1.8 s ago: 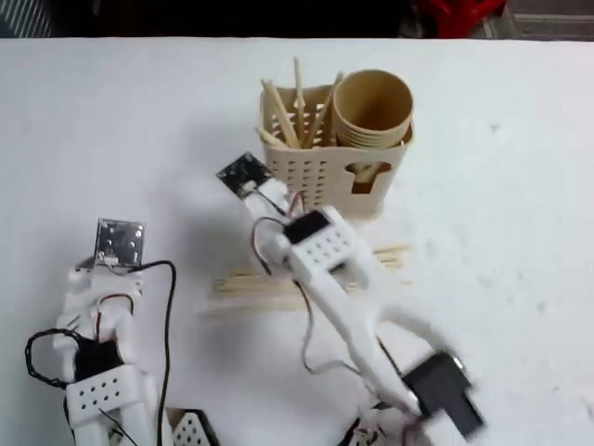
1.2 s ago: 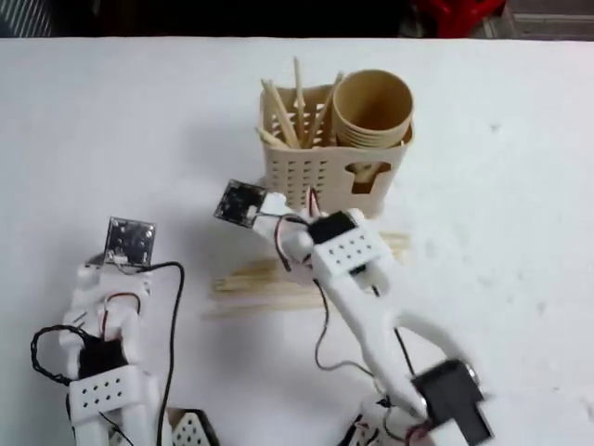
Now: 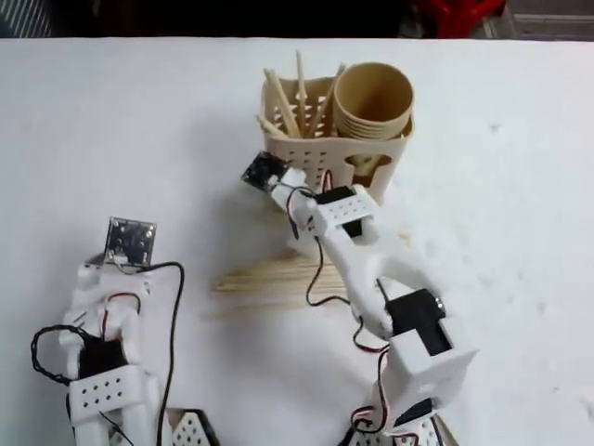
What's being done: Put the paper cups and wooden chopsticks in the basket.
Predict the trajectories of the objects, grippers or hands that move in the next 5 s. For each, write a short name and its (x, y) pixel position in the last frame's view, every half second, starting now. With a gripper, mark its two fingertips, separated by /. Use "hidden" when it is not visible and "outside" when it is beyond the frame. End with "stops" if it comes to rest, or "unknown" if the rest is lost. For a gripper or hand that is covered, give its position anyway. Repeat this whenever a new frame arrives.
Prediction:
bundle of wooden chopsticks: (308, 273) (306, 280) (304, 287) (303, 290) stops
wooden chopstick: (323, 228) (324, 232) (325, 235) (318, 196) (306, 128) (294, 60) (303, 120) (308, 158) stops
wooden chopstick: (315, 258) (317, 264) (319, 270) stops
wooden chopstick: (315, 262) (316, 268) (317, 274) stops
right gripper: (315, 237)/(320, 228) (316, 238)/(322, 230) (318, 240)/(323, 232) (310, 193)/(316, 186) (295, 113)/(303, 108) (280, 33)/(291, 30) (299, 85)/(317, 77) (308, 186)/(328, 172) (304, 272)/(314, 253) (300, 283)/(307, 263) (302, 274)/(306, 265)

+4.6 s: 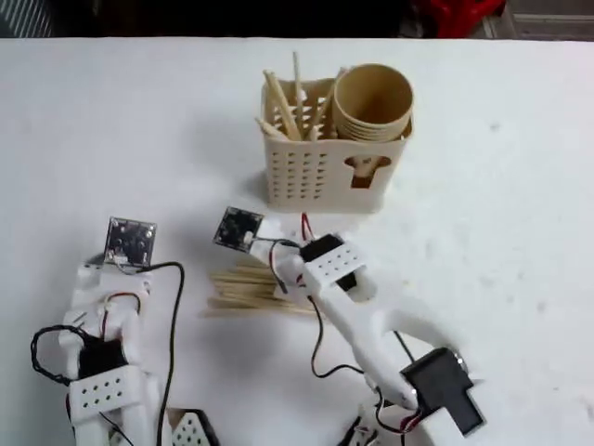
wooden chopstick: (320, 270) (321, 267) (322, 259) (318, 226) (282, 75) (280, 72) (272, 91) (302, 192) (343, 313) stops
wooden chopstick: (317, 275) (318, 271) (319, 262) stops
wooden chopstick: (297, 308) (297, 313) (298, 322) stops
right gripper: (299, 282)/(306, 263) (304, 271)/(308, 262) (314, 261)/(319, 253) (311, 230)/(317, 223) (277, 75)/(287, 71) (259, 23)/(271, 20) (258, 35)/(287, 23) (289, 131)/(316, 118) (327, 249)/(347, 237) (344, 274)/(366, 267) (346, 262)/(368, 256)

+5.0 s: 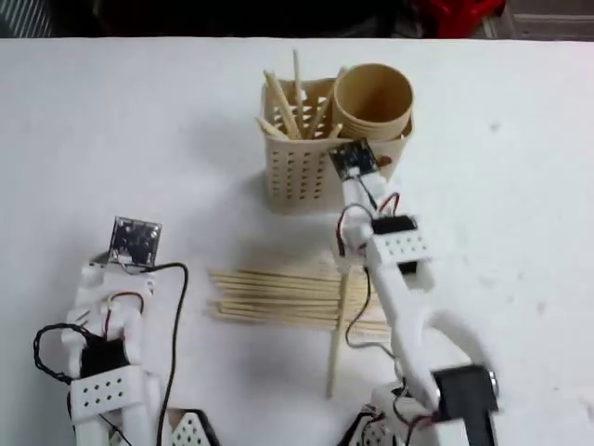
stack of brown paper cups: (372, 112) (372, 98) (372, 109) stops
wooden chopstick: (318, 157) (322, 143) (322, 154) (322, 156) (322, 156) (322, 156) (322, 156) (322, 156) hidden hidden hidden
wooden chopstick: (343, 313) (343, 313) (342, 313) (340, 313) (346, 312) (358, 277) (360, 182) (341, 64) (288, 60) (286, 98) (294, 127)
wooden chopstick: (319, 262) (319, 262) (319, 262) (319, 262) (318, 269) (316, 276) stops
right gripper: (346, 262)/(368, 256) (345, 245)/(365, 240) (345, 265)/(366, 259) (338, 287)/(360, 279) (340, 292)/(355, 286) (346, 257)/(355, 254) (346, 159)/(359, 157) (323, 24)/(339, 21) (265, 3)/(278, 0) (266, 54)/(287, 45) (294, 164)/(317, 153)

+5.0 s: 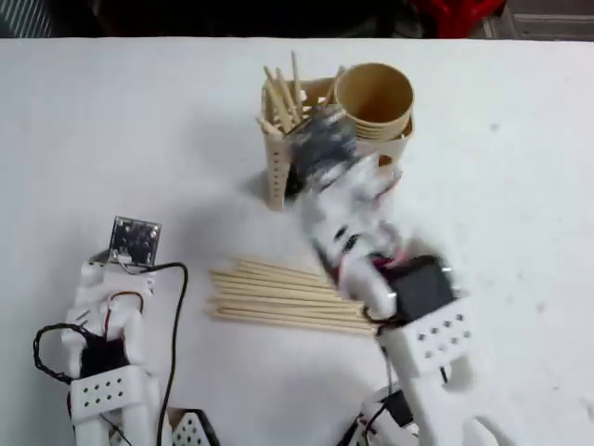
bundle of wooden chopsticks: (303, 299) (303, 299) (303, 299) (305, 295) (310, 277) (314, 270) stops
wooden chopstick: (316, 276) (317, 277) (318, 279) (319, 276) (316, 259) (316, 252) (304, 205) (283, 127) (277, 82) (293, 86) (305, 122)
wooden chopstick: (298, 322) (299, 321) (301, 319) (303, 315) (311, 299) stops
right gripper: (294, 164)/(317, 153) (297, 220)/(315, 206) (300, 275)/(313, 258) (303, 315)/(312, 296) (305, 291)/(314, 273) (308, 270)/(314, 258) (294, 207)/(301, 200) (269, 115)/(279, 110) (258, 55)/(272, 50) (270, 40)/(289, 35) (294, 98)/(315, 91)

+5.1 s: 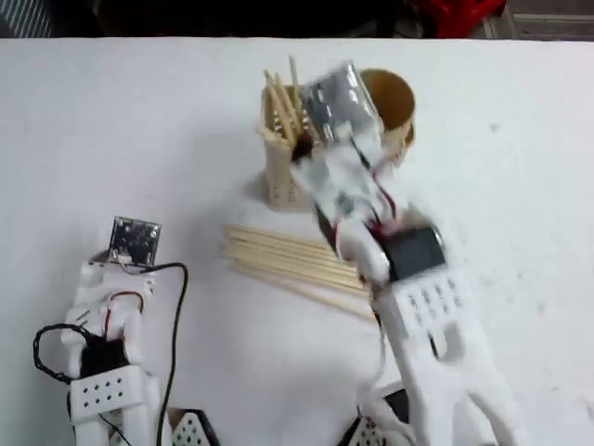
beige plastic basket: (334, 149) (339, 167) (338, 165) (336, 155) (334, 146) stops
stack of brown paper cups: (373, 117) (379, 160) (378, 156) (375, 132) (372, 112) stops
wooden chopstick: hidden (328, 191) hidden hidden hidden hidden hidden (322, 156) stops
wooden chopstick: (293, 131) (295, 165) (296, 164) (294, 144) (291, 127) stops
wooden chopstick: (306, 139) (312, 180) (311, 177) (301, 153) (293, 133) stops
right gripper: (303, 132)/(323, 124) (298, 243)/(312, 227) (302, 258)/(313, 242) (307, 224)/(317, 212) (308, 204)/(319, 194) (299, 238)/(310, 225) (290, 273)/(301, 256) (286, 294)/(296, 276) (287, 295)/(296, 280) (291, 291)/(298, 281) (301, 283)/(307, 274)

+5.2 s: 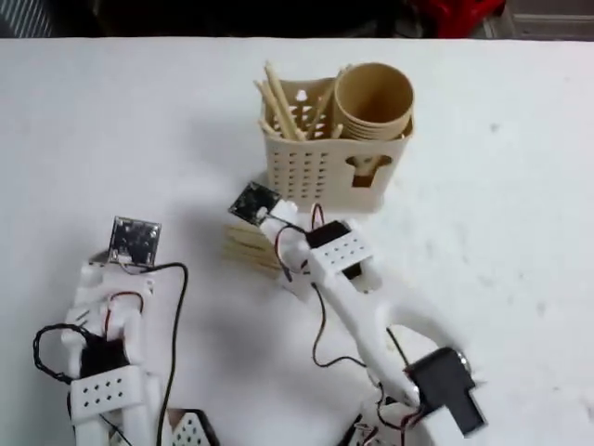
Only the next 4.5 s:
wooden chopstick: (320, 283) (307, 255) (290, 179) (274, 54) hidden hidden (320, 108) stops
right gripper: (304, 280)/(311, 271) (285, 237)/(294, 230) (263, 147)/(274, 141) (243, 9)/(258, 6) (247, 6)/(263, 0) (252, 24)/(276, 13) (270, 158)/(293, 143) (287, 222)/(307, 207) (293, 245)/(309, 230) (293, 245)/(309, 230)

